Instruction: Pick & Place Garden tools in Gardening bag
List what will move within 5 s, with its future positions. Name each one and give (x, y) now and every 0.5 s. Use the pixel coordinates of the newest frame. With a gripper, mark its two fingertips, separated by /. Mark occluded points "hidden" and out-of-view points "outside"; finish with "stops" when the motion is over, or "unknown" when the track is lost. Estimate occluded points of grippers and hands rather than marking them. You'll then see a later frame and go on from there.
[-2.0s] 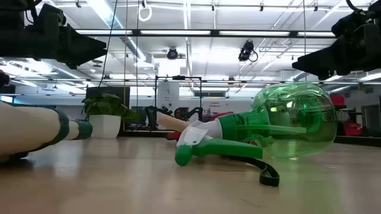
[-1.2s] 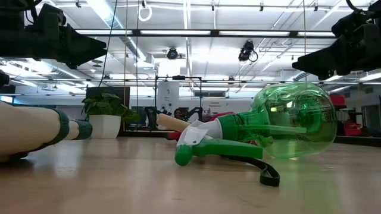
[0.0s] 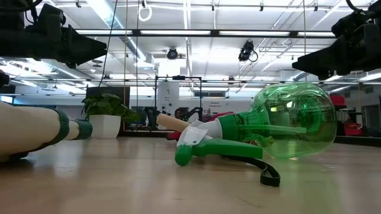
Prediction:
robot's left gripper: (107, 53)/(107, 48) (101, 52)/(93, 39) (72, 50)/(62, 34) (37, 24)/outside outside outside outside outside outside outside outside
robot's right gripper: (297, 63)/(292, 67) (297, 61)/(292, 66) (296, 45)/(291, 53) (296, 41)/(291, 51) stops

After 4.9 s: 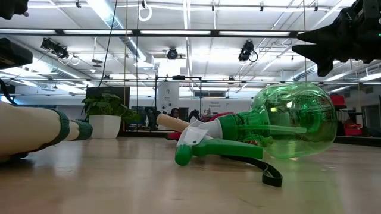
beige and green gardening bag: (31, 131) (29, 129) (32, 124) (40, 114) (52, 105) (87, 86) (125, 77) (161, 75) (190, 83) (204, 102) (206, 108)
robot's left gripper: outside outside outside outside (54, 38)/(54, 38) (102, 23)/(102, 23) (136, 21)/(136, 21) (161, 27)/(161, 27) (189, 47)/(189, 47) (203, 56)/(203, 56) (204, 62)/(204, 62)

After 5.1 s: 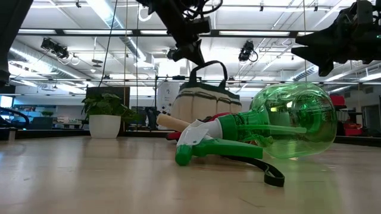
robot's left gripper: (204, 66)/(204, 66) (207, 80)/(207, 80) (203, 83)/(203, 83) (195, 88)/(195, 88) (196, 87)/(196, 87) (196, 87)/(196, 87) (197, 87)/(197, 87) stops
robot's right gripper: (294, 43)/(290, 52) (294, 44)/(290, 53) (294, 44)/(290, 53) (284, 42)/(284, 52) (250, 49)/(255, 54) (228, 70)/(234, 73) (214, 84)/(219, 86) (205, 92)/(210, 94) (207, 95)/(212, 96) (206, 105)/(211, 105) (207, 103)/(208, 104)

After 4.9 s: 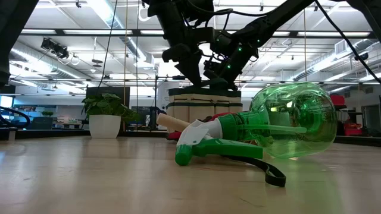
robot's left gripper: (199, 86)/(199, 86) (199, 86)/(199, 86) (198, 86)/(198, 86) (200, 84)/(199, 84) (200, 81)/(200, 81) (198, 83)/(198, 83) (200, 84)/(199, 84) (200, 84)/(199, 84) (204, 78)/(202, 80) (197, 69)/(196, 72) (185, 76)/(186, 78)
robot's right gripper: (207, 103)/(209, 104) (207, 104)/(207, 104) (212, 105)/(212, 105) (217, 106)/(217, 106) (218, 106)/(218, 106) (217, 105)/(217, 105) (213, 103)/(214, 104) (210, 102)/(213, 104) (209, 102)/(214, 104) (208, 101)/(213, 103) (212, 87)/(216, 89)

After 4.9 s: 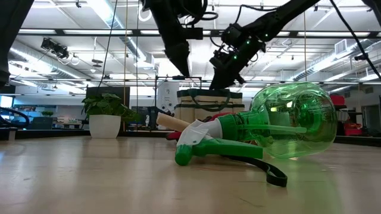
robot's left gripper: (187, 75)/(188, 77) (185, 78)/(187, 79) (187, 83)/(189, 82) (187, 91)/(190, 90) (187, 91)/(190, 89) (187, 99)/(190, 98) stops
robot's right gripper: (210, 89)/(215, 91) (216, 87)/(219, 89) (214, 83)/(216, 85) (216, 83)/(217, 85) (216, 83)/(217, 85) (218, 84)/(218, 86) (222, 87)/(222, 87) (222, 94)/(222, 93) (224, 103)/(224, 101) stops

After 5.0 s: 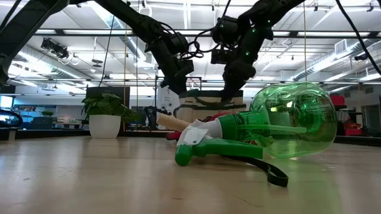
robot's left gripper: (187, 98)/(187, 98) (186, 99)/(186, 99) (187, 99)/(188, 98) (188, 99)/(189, 98) (186, 99)/(187, 99) (190, 97)/(190, 97) (190, 97)/(192, 97) (190, 97)/(192, 96) (189, 93)/(194, 91) (183, 83)/(187, 81) (173, 78)/(176, 75)
robot's right gripper: (223, 101)/(223, 101) (214, 86)/(214, 86) (218, 89)/(218, 89) (217, 90)/(217, 90) (219, 91)/(219, 91) (219, 102)/(219, 102) (218, 101)/(218, 101) (218, 100)/(218, 100) (214, 92)/(215, 92) (217, 83)/(217, 84) (222, 63)/(223, 67)

